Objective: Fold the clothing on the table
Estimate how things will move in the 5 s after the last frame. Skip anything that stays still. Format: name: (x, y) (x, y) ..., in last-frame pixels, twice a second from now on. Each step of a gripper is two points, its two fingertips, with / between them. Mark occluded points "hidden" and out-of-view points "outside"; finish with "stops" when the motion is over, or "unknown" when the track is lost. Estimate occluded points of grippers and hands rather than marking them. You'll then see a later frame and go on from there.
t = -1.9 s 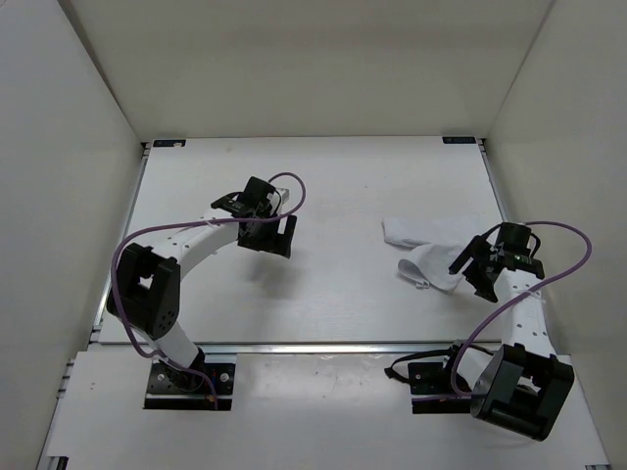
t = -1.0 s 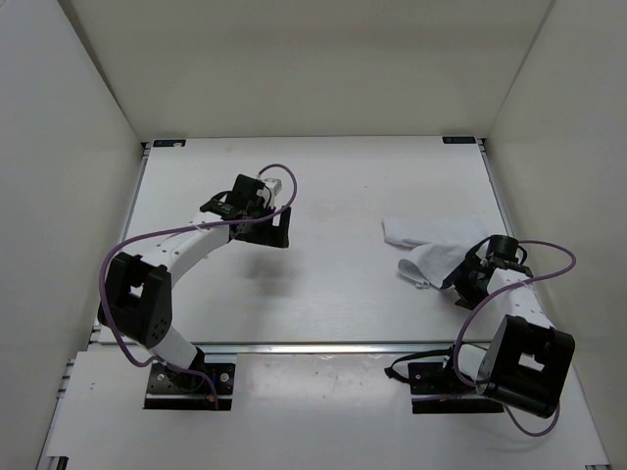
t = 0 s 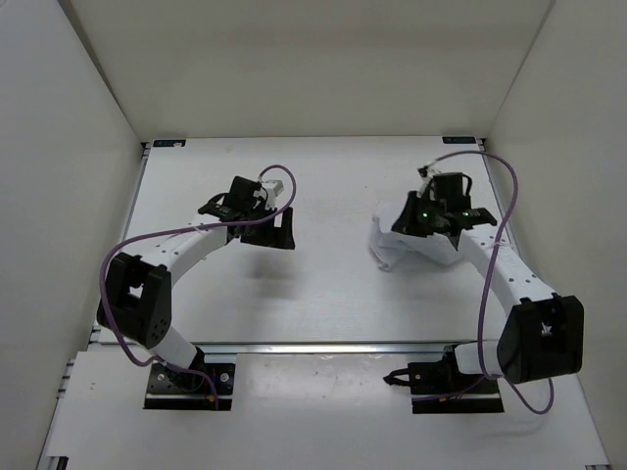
white cloth garment: (411, 240) (390, 241) (370, 242) (376, 235) (380, 233) (380, 233) (380, 233) (370, 230) (356, 226) (344, 217) (342, 193)
robot's left gripper: (266, 241)/(294, 245) (234, 201)/(266, 202) (254, 189)/(285, 190) (290, 179)/(317, 181) (313, 229)/(327, 231) (302, 229)/(324, 231) (306, 226)/(322, 226) (311, 228)/(319, 228) (313, 228)/(313, 228) (284, 236)/(284, 236) (269, 268)/(269, 268)
robot's right gripper: (392, 229)/(392, 229) (352, 184)/(352, 184) (393, 202)/(393, 202) (431, 181)/(446, 190) (405, 222)/(413, 226) (392, 254)/(410, 261) (389, 269)/(405, 278) (382, 281)/(391, 287) (389, 284)/(389, 284) (395, 236)/(395, 236) (382, 264)/(382, 264)

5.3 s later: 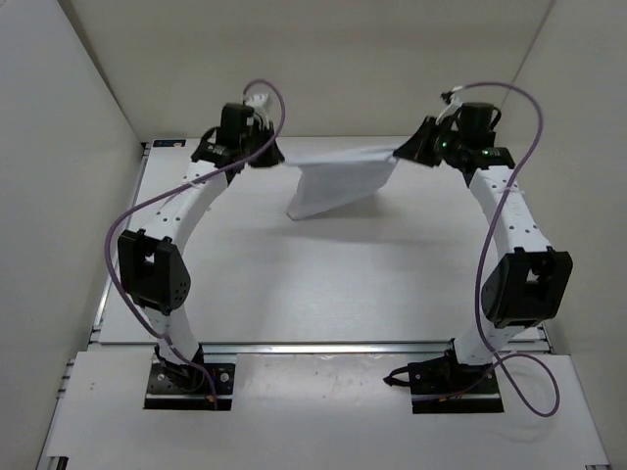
white cloth garment: (340, 179) (336, 191) (331, 282) (340, 217) (341, 188) (335, 239) (335, 238) (336, 229) (336, 229) (335, 231) (332, 234)
robot's left gripper: (283, 157)/(283, 157) (273, 225)/(273, 225) (266, 252)/(266, 252) (283, 194)/(283, 194) (280, 160)/(280, 160) (271, 251)/(271, 251) (271, 209)/(299, 206) (267, 213)/(293, 211) (268, 240)/(291, 242) (276, 237)/(286, 238) (285, 237)/(286, 237)
robot's right gripper: (397, 154)/(397, 154) (403, 230)/(403, 230) (385, 263)/(385, 263) (397, 196)/(397, 196) (409, 183)/(409, 183) (390, 263)/(390, 263) (379, 207)/(389, 214) (381, 215)/(394, 222) (383, 239)/(391, 242) (385, 241)/(385, 241) (383, 212)/(383, 212)

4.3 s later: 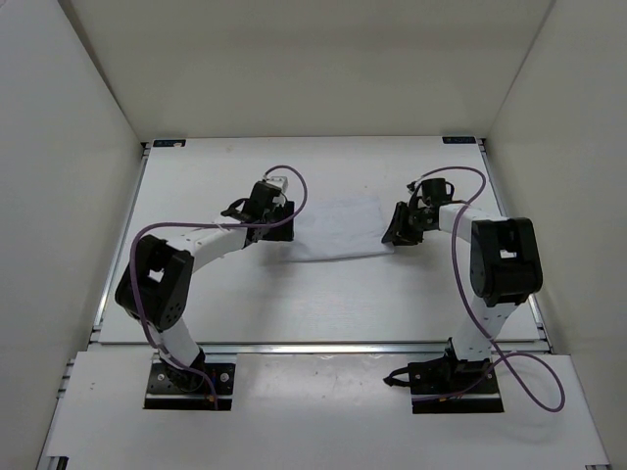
white cloth garment: (336, 229) (333, 232) (330, 236) (327, 239) (339, 247) (351, 256) (346, 258) (340, 260) (335, 261) stops
robot's left gripper: (272, 233)/(292, 234) (279, 241)/(280, 241) (291, 236)/(292, 236) (302, 239)/(302, 239) (312, 254)/(312, 254) (327, 270)/(328, 270) (315, 273)/(318, 272) (302, 238)/(307, 236) (313, 274)/(314, 274) (290, 283)/(291, 283) (305, 243)/(305, 242)
robot's right gripper: (383, 241)/(388, 243) (385, 236)/(385, 236) (356, 200)/(356, 200) (302, 227)/(302, 227) (326, 233)/(326, 233) (335, 255)/(335, 255) (334, 253)/(344, 252) (353, 278)/(353, 278) (351, 278)/(351, 278) (359, 274)/(359, 274) (361, 256)/(361, 256)

